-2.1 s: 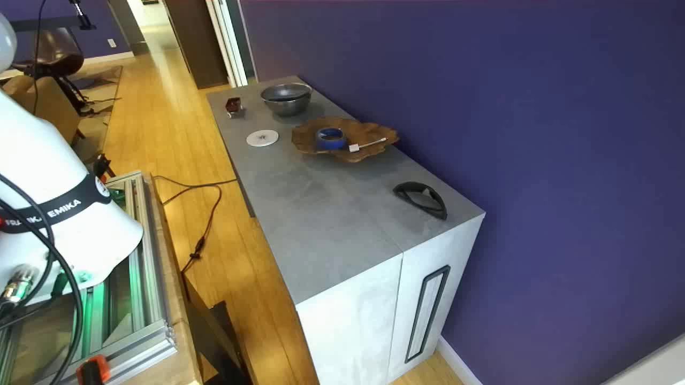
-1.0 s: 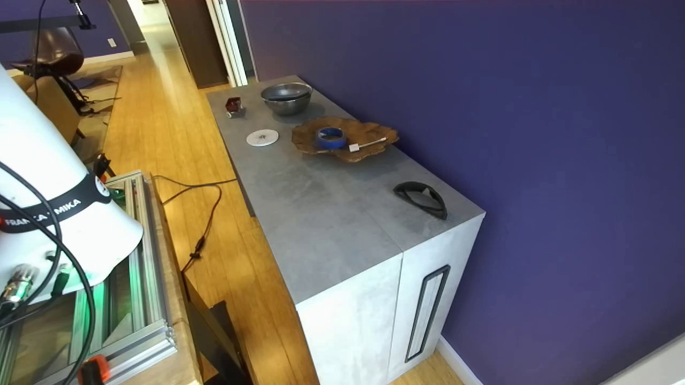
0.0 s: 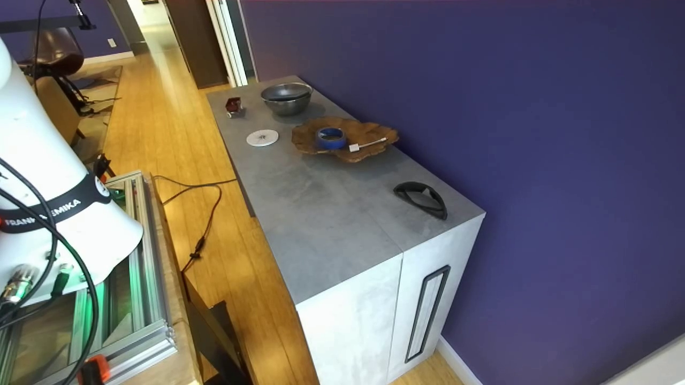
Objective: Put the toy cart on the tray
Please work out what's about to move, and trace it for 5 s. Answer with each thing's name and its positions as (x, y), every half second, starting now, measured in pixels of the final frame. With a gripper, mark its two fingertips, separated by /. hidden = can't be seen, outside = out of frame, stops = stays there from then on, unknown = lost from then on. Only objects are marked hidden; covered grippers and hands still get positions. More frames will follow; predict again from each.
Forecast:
gripper: outside outside (142, 22)/(109, 24) (152, 25)/(121, 27) (188, 51)/(161, 56) (198, 60)/(172, 64) (198, 60)/(173, 64) (220, 66)/(195, 71) (234, 80)/(210, 85) (233, 92)/(209, 97) (237, 91)/(215, 96)

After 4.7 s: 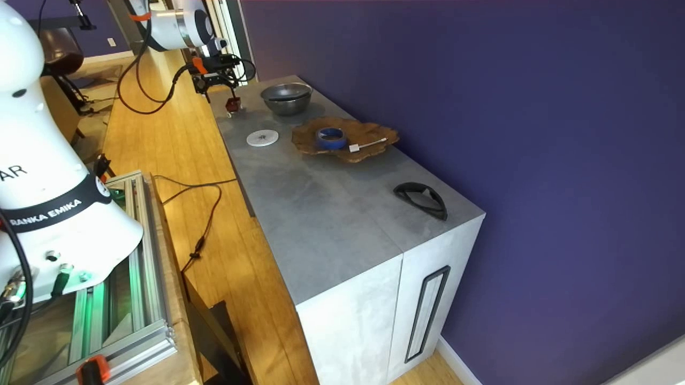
small red toy cart: (233, 107) (233, 107) (233, 107) (234, 105) (237, 94) (242, 77) (254, 79) (279, 85) (295, 90) (314, 105) (333, 125)
gripper: (234, 97)/(211, 102) (241, 90)/(219, 96) (247, 99)/(225, 104) (245, 105)/(230, 108) (242, 95)/(230, 97) (253, 75)/(239, 78) (266, 76)/(253, 78) (298, 86)/(286, 85) (300, 91)/(288, 89) (329, 107)/(318, 106) (342, 130)/(332, 126)

